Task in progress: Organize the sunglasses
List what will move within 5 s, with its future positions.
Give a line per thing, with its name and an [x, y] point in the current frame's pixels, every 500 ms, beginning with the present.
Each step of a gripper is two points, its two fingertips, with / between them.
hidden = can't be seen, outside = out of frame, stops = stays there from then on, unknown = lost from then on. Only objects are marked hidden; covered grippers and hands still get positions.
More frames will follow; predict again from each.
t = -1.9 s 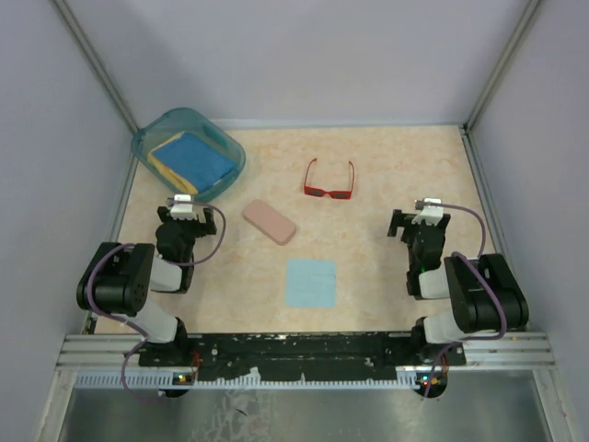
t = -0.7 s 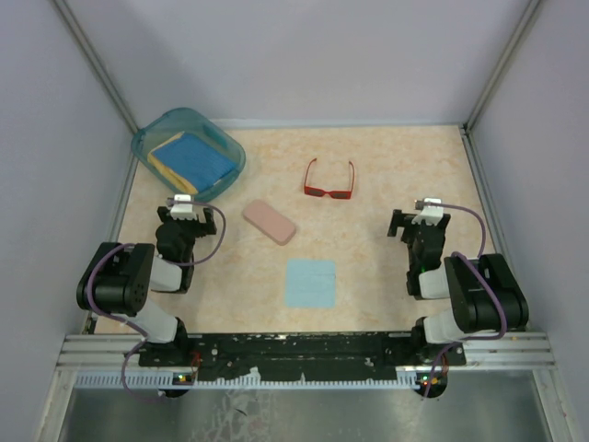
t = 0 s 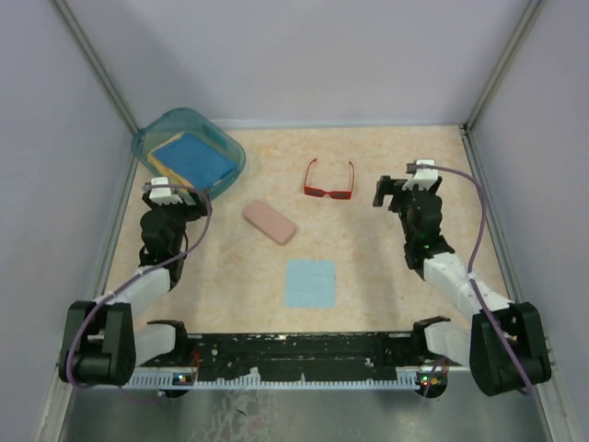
pink glasses case: [269, 222] [269, 222] [269, 222] [269, 222] [269, 222] [269, 222] [269, 222] [269, 221] [278, 215] [291, 211] [303, 215]
robot's left gripper: [177, 191]/[206, 188] [195, 204]/[217, 198] [202, 221]/[225, 215] [212, 225]/[236, 222] [210, 224]/[235, 222] [210, 223]/[235, 222] [210, 223]/[235, 222] [210, 223]/[235, 222] [214, 227]/[237, 225] [236, 232]/[258, 230] [252, 228]/[274, 225]
robot's right gripper: [379, 182]/[412, 182] [331, 208]/[360, 199] [283, 215]/[309, 200] [260, 224]/[284, 207] [259, 228]/[281, 210] [261, 231]/[282, 215] [263, 231]/[281, 217] [264, 231]/[280, 218] [268, 226]/[286, 217] [282, 216]/[299, 214] [298, 217]/[313, 219]

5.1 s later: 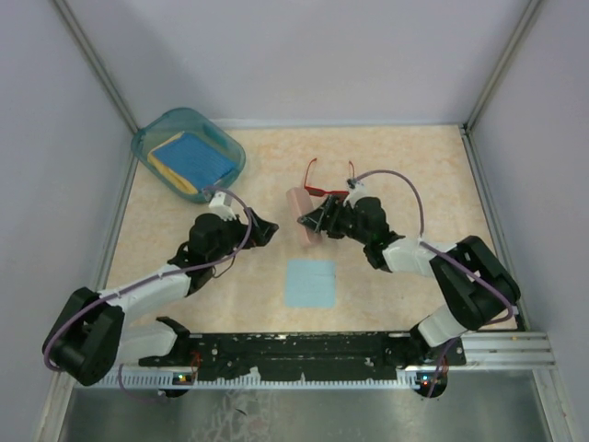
pink glasses case: [304, 216] [302, 218] [301, 220] [302, 221] [304, 221] [301, 223] [298, 223] [297, 222] [291, 220] [286, 221] [283, 223]
robot's left gripper: [255, 228]/[277, 225] [268, 219]/[291, 218] [275, 216]/[298, 215] [272, 216]/[296, 215] [271, 217]/[295, 216] [266, 220]/[291, 217] [257, 226]/[283, 223] [245, 219]/[273, 216] [233, 218]/[260, 215] [223, 221]/[250, 217] [224, 224]/[250, 221]
robot's right gripper: [301, 219]/[315, 222] [302, 221]/[311, 226] [302, 221]/[310, 227] [302, 221]/[310, 228] [306, 221]/[312, 228] [307, 220]/[314, 227] [306, 217]/[311, 223] [304, 216]/[310, 221] [297, 212]/[305, 217] [287, 210]/[297, 215] [283, 215]/[292, 220]

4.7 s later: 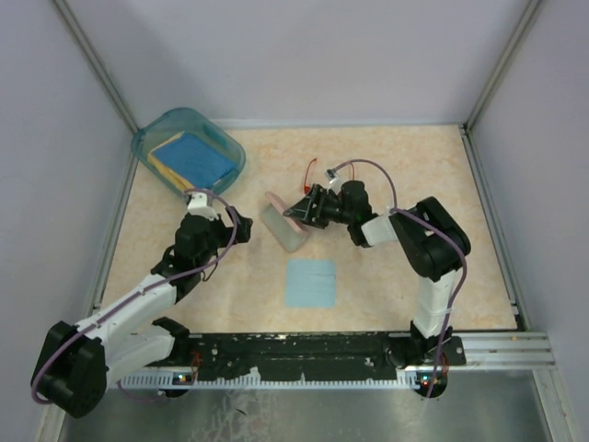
robot's right gripper: [285, 214]/[295, 219] [283, 215]/[292, 220] [283, 215]/[295, 220] [286, 215]/[301, 221] [294, 210]/[314, 210] [299, 229]/[324, 222] [308, 246]/[333, 239] [310, 248]/[335, 242] [305, 241]/[330, 236] [309, 227]/[333, 224] [298, 217]/[322, 213]

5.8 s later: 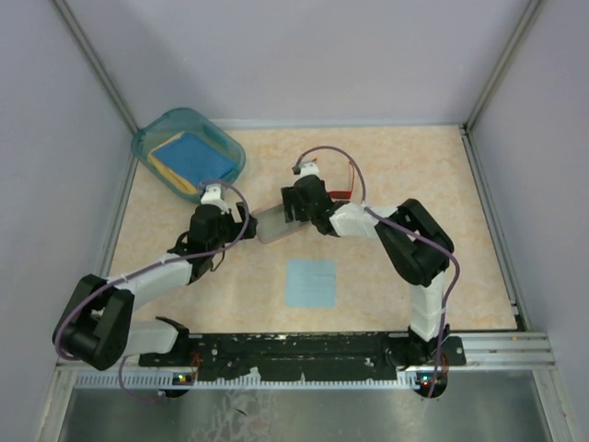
robot's left gripper: [228, 223]/[255, 220] [225, 224]/[252, 221] [226, 227]/[253, 225] [227, 229]/[254, 226] [226, 228]/[252, 225] [225, 228]/[251, 225] [223, 229]/[250, 226] [222, 231]/[249, 228] [227, 236]/[252, 234] [243, 246]/[264, 247] [267, 262]/[287, 267]
robot's right gripper: [287, 211]/[309, 206] [293, 215]/[316, 210] [299, 219]/[319, 215] [299, 218]/[318, 215] [296, 218]/[314, 215] [293, 218]/[310, 216] [291, 221]/[307, 218] [287, 226]/[304, 223] [302, 220]/[326, 216] [327, 244]/[354, 240] [331, 258]/[352, 255]

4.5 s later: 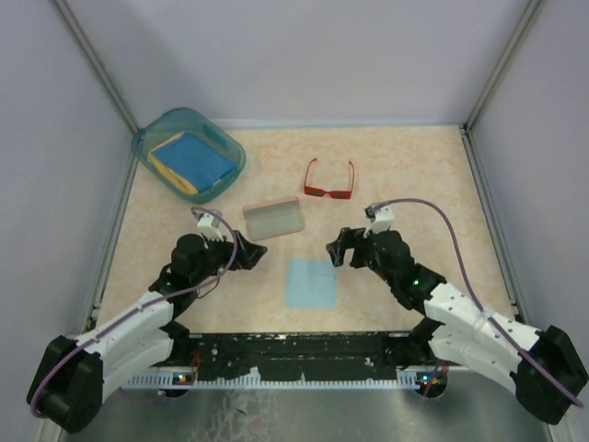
robot's left gripper: [245, 247]/[266, 249] [268, 263]/[289, 267] [279, 258]/[297, 262] [286, 258]/[300, 261] [291, 260]/[298, 261] [292, 260]/[294, 261] [292, 261]/[292, 261] [292, 261]/[292, 261] [292, 261]/[292, 261] [292, 261]/[292, 261] [291, 254]/[291, 254]
robot's right gripper: [328, 245]/[355, 241] [331, 259]/[351, 256] [327, 263]/[343, 260] [327, 264]/[343, 261] [327, 263]/[344, 260] [328, 265]/[343, 262] [324, 261]/[337, 259] [320, 262]/[332, 259] [322, 261]/[330, 259] [327, 260]/[328, 260] [327, 255]/[327, 255]

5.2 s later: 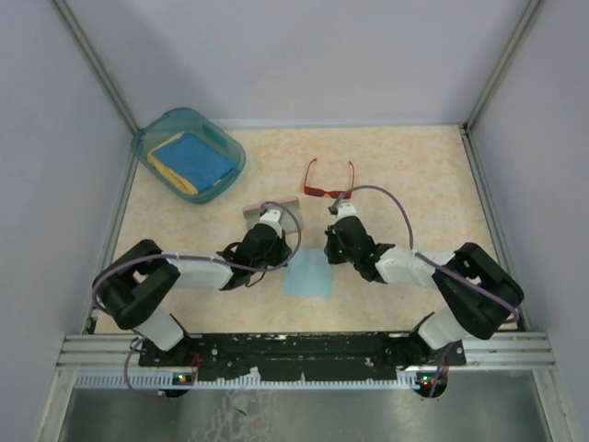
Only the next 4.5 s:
light blue cleaning cloth: [307, 273] [308, 263] [307, 257] [306, 258] [306, 260] [306, 262] [306, 264] stops
robot's left gripper: [290, 250]/[290, 250] [288, 242]/[288, 242] [289, 234]/[289, 234] [288, 240]/[288, 240] [288, 242]/[288, 242] [288, 246]/[288, 246] [291, 254]/[291, 254] stops
robot's right gripper: [326, 249]/[326, 249] [324, 240]/[325, 239] [324, 235]/[324, 234] [325, 236]/[325, 236] [325, 239]/[325, 239] [324, 245]/[324, 245] [324, 248]/[325, 248] [326, 255]/[326, 255] stops

